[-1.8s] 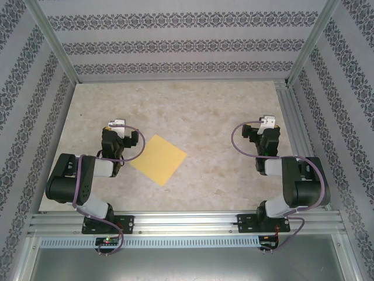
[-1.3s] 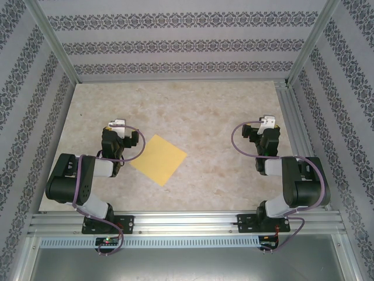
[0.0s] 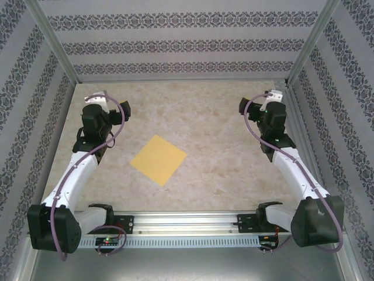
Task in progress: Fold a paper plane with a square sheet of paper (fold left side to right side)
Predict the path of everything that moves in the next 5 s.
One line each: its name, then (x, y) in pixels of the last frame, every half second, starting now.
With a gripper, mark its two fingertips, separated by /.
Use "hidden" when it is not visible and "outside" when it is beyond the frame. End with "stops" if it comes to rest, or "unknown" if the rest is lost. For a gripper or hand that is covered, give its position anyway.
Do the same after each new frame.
yellow square paper sheet: (158, 160) (158, 160) (158, 160) (157, 160) (156, 160) (165, 150) (189, 125) (209, 108) (206, 112) (199, 118) (199, 134)
robot's left gripper: (102, 107)/(124, 103) (129, 156)/(145, 147) (136, 163)/(149, 153) (138, 163)/(152, 153) (139, 164)/(153, 154) (140, 163)/(154, 153) (143, 140)/(155, 131) (155, 110)/(162, 106) (178, 102)/(181, 107) (185, 110)/(185, 113) (181, 127)/(181, 127)
robot's right gripper: (245, 99)/(266, 104) (190, 137)/(209, 141) (173, 149)/(192, 151) (172, 153)/(189, 155) (162, 155)/(178, 157) (163, 157)/(169, 157) (177, 135)/(179, 136) (213, 110)/(214, 110) (213, 117)/(213, 116) (210, 120)/(210, 120) (214, 122)/(219, 123)

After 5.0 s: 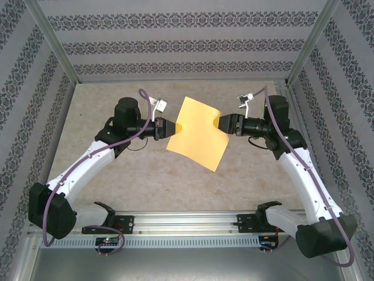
yellow square paper sheet: (199, 134) (193, 144) (188, 155) (186, 161) (188, 160) stops
robot's left gripper: (181, 128)/(181, 128) (167, 161)/(167, 160) (166, 156)/(170, 155) (176, 156)/(182, 154) (183, 157)/(189, 156) (184, 157)/(190, 155) (178, 153)/(187, 152) (169, 160)/(181, 159) (173, 161)/(185, 159) stops
robot's right gripper: (214, 123)/(219, 123) (223, 142)/(234, 147) (201, 157)/(209, 160) (197, 152)/(204, 155) (189, 141)/(196, 147) (184, 144)/(188, 147) (188, 149)/(188, 149) (192, 149)/(193, 150) (194, 148)/(199, 151) (206, 147)/(213, 151) (206, 147)/(213, 151)

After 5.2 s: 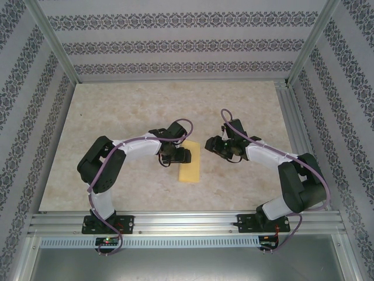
robot's right gripper: (206, 148)/(213, 152) (206, 148)/(213, 152) (206, 147)/(213, 151) (204, 148)/(211, 152) (203, 149)/(210, 153) (203, 150)/(209, 153) (200, 152)/(205, 155) (200, 152)/(204, 155) (196, 157)/(197, 158) stops

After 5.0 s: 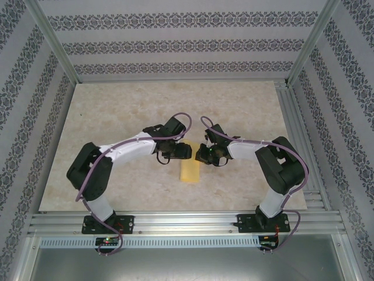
robot's left gripper: (176, 156)/(188, 156) (183, 160)/(189, 160) (181, 164)/(185, 164) (179, 165)/(183, 165) (179, 165)/(183, 165) (179, 165)/(182, 165) (178, 166)/(182, 166) (177, 169)/(181, 170) (176, 170)/(181, 171) (177, 164)/(182, 164) (179, 162)/(185, 162)
robot's right gripper: (196, 160)/(197, 161) (196, 160)/(197, 161) (197, 160)/(198, 161) (196, 160)/(197, 161) (190, 150)/(191, 151) (183, 147)/(184, 148) (185, 150)/(186, 151) stops

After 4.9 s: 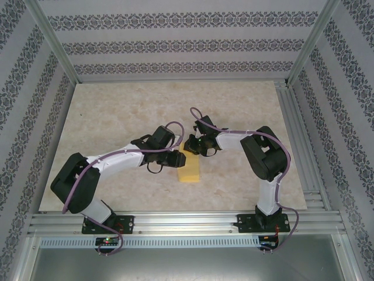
robot's left gripper: (178, 162)/(184, 163) (180, 161)/(186, 161) (179, 165)/(184, 165) (180, 169)/(185, 169) (181, 170)/(186, 170) (183, 177)/(188, 178) (184, 181)/(189, 182) (181, 185)/(187, 186) (186, 169)/(193, 170) (189, 172)/(195, 172) (187, 174)/(192, 175)
robot's right gripper: (185, 150)/(186, 151) (185, 150)/(186, 151) (185, 150)/(186, 151) (186, 150)/(187, 151) (186, 150)/(187, 151) (186, 151)/(187, 151) (186, 151)/(187, 152) (186, 151)/(187, 152) (186, 151)/(187, 152) (185, 151)/(186, 151) (188, 143)/(190, 144)

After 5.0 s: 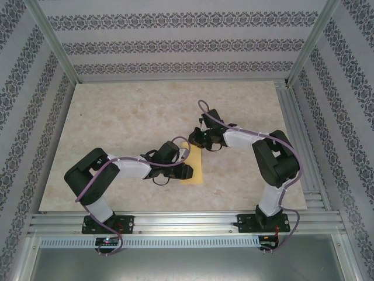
robot's left gripper: (187, 175)/(192, 175) (187, 174)/(192, 174) (188, 174)/(193, 174) (190, 168)/(196, 167) (190, 165)/(196, 165) (186, 162)/(192, 161) (185, 154)/(191, 153) (185, 140)/(191, 138) (176, 131)/(183, 129) (167, 142)/(175, 141) (181, 172)/(188, 171)
robot's right gripper: (188, 143)/(190, 143) (202, 155)/(204, 156) (199, 180)/(199, 180) (197, 181)/(198, 181) (198, 180)/(199, 181) (198, 180)/(199, 181) (198, 180)/(199, 180) (199, 180)/(199, 180) (198, 178)/(200, 179) (205, 154)/(212, 157) (203, 152)/(210, 154)

